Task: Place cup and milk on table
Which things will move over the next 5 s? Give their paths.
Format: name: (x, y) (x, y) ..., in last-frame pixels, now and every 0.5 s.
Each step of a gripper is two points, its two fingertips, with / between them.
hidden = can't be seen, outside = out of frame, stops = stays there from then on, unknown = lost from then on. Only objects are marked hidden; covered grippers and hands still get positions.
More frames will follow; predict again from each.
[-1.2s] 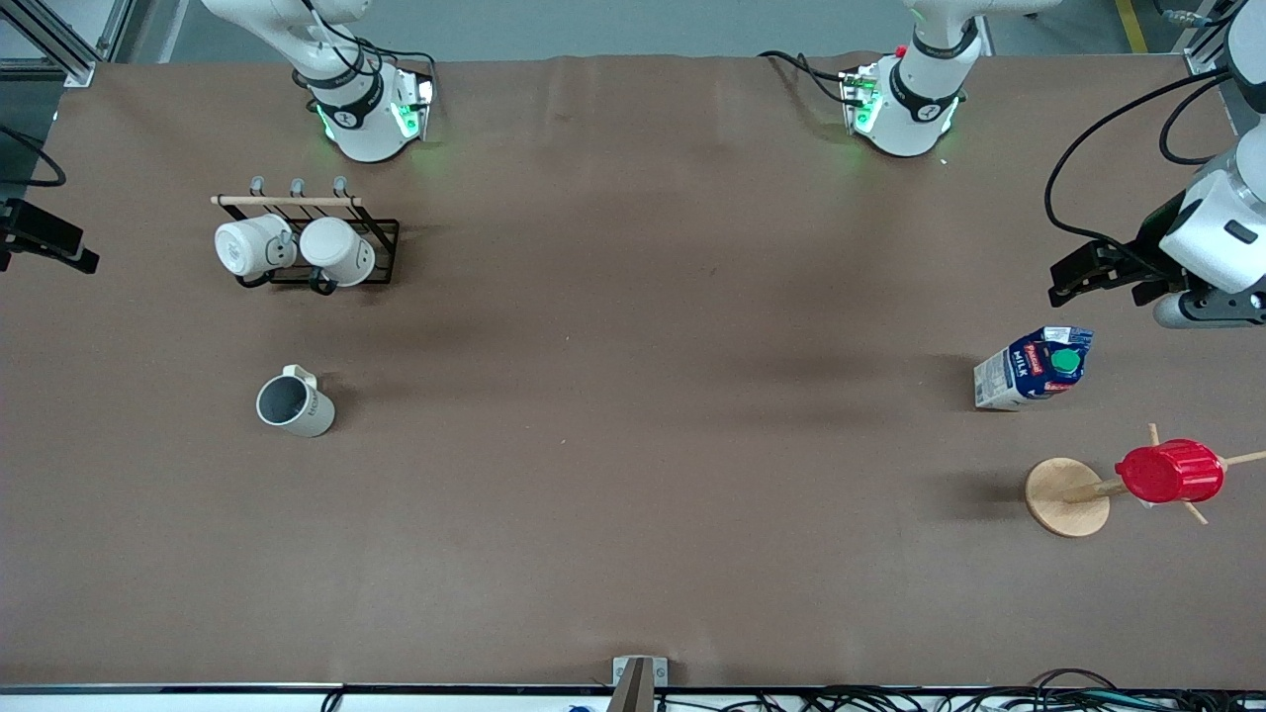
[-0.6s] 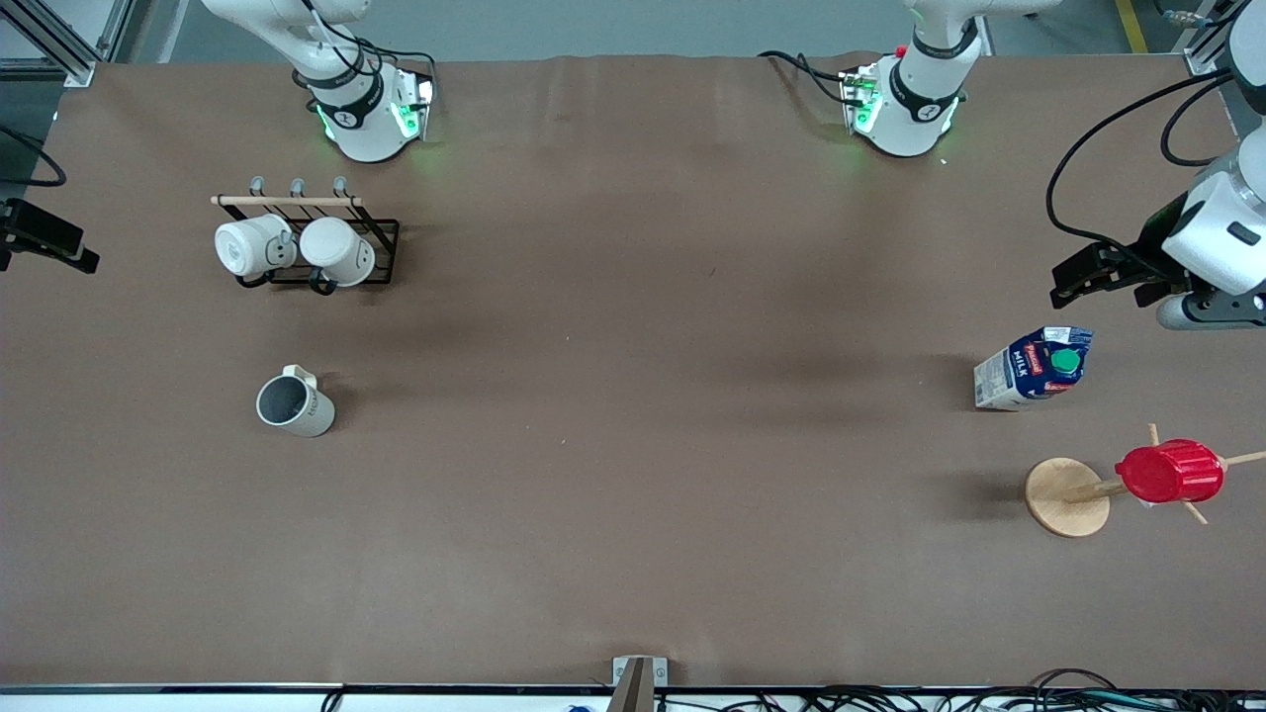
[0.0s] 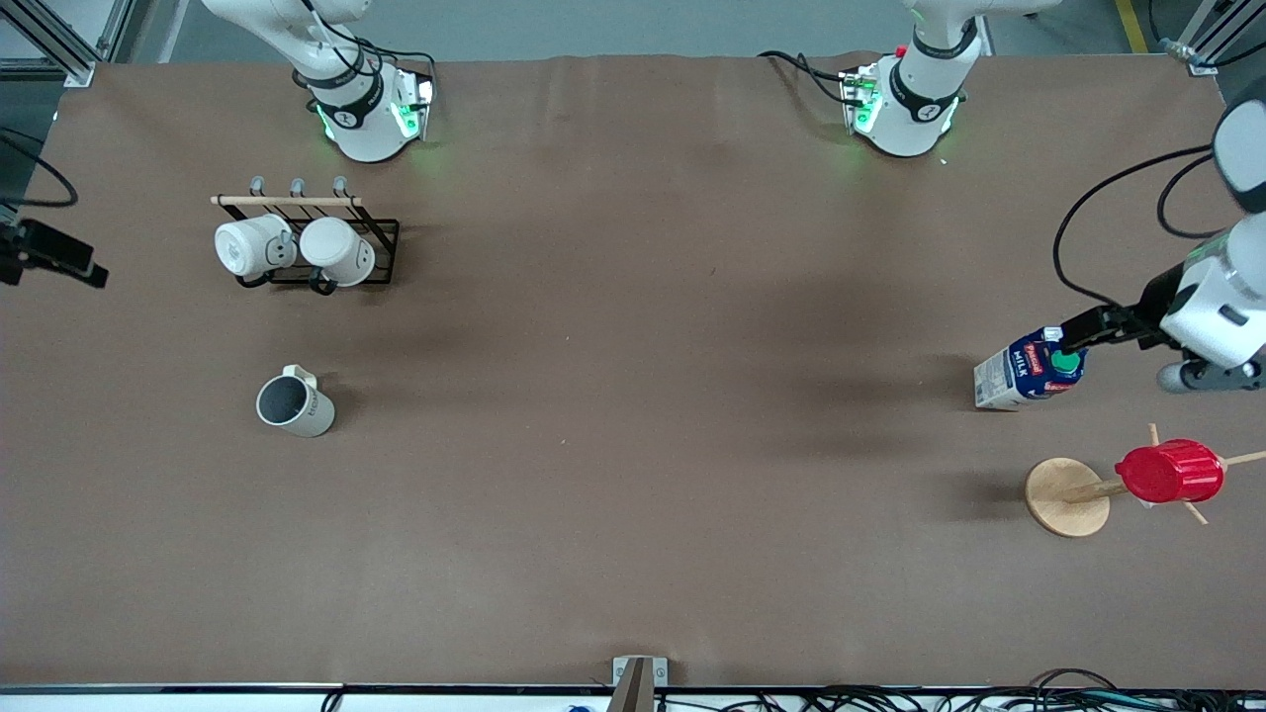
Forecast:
grey mug: (295, 403) (295, 403) (295, 403) (295, 403) (295, 403) (295, 407) (392, 392) (503, 374) (614, 356) (625, 354) (625, 354)
blue and white milk carton: (1031, 368) (1031, 368) (1031, 368) (1031, 368) (1031, 368) (1034, 368) (1014, 370) (991, 372) (968, 374) (846, 361) (789, 353)
robot's left gripper: (1066, 348)/(1138, 342) (1047, 366)/(1114, 361) (1043, 367)/(1107, 364) (1030, 371)/(1091, 367) (1033, 369)/(1091, 367) (1035, 368)/(1073, 367) (1047, 368)/(1065, 368) (1044, 377)/(1061, 378) (1004, 375)/(1022, 377) (869, 354)/(886, 354) (760, 351)/(776, 351)
robot's right gripper: (21, 275)/(101, 278) (141, 388)/(206, 390) (211, 403)/(268, 404) (231, 404)/(284, 404) (254, 405)/(283, 405) (266, 410)/(268, 410) (399, 405)/(402, 405) (550, 366)/(553, 367) (599, 351)/(602, 351) (592, 348)/(622, 354) (444, 341)/(502, 369)

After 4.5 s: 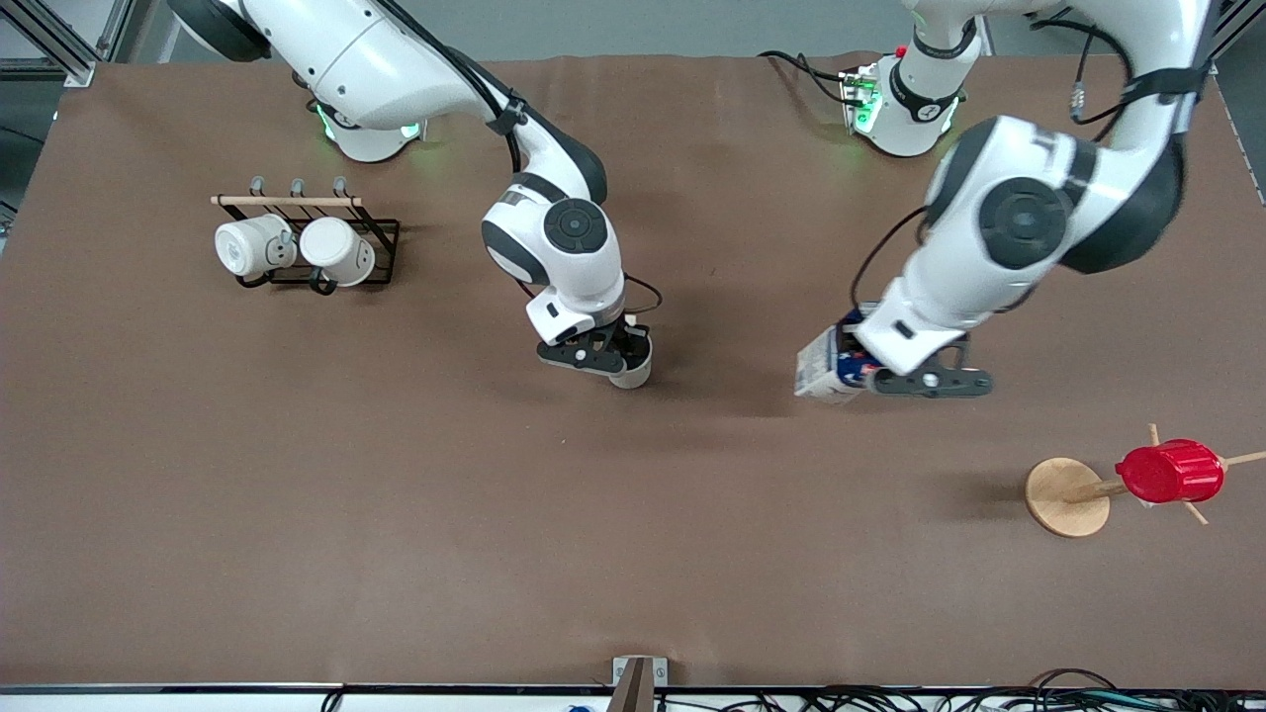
blue and white milk carton: (841, 360) (787, 353) (733, 346) (702, 342) stops
robot's left gripper: (863, 353)/(881, 354) (757, 351)/(773, 352) (707, 332)/(723, 333) (702, 339)/(717, 339) (697, 339)/(712, 339) (688, 343)/(730, 342) (683, 338)/(747, 333) (814, 339)/(885, 329) (958, 328)/(1031, 324) (1009, 305)/(1086, 309) (1020, 309)/(1099, 313)
robot's right gripper: (591, 348)/(623, 355) (434, 339)/(493, 369) (259, 306)/(329, 336) (50, 223)/(130, 241) (11, 211)/(95, 223) (6, 230)/(92, 240) stops

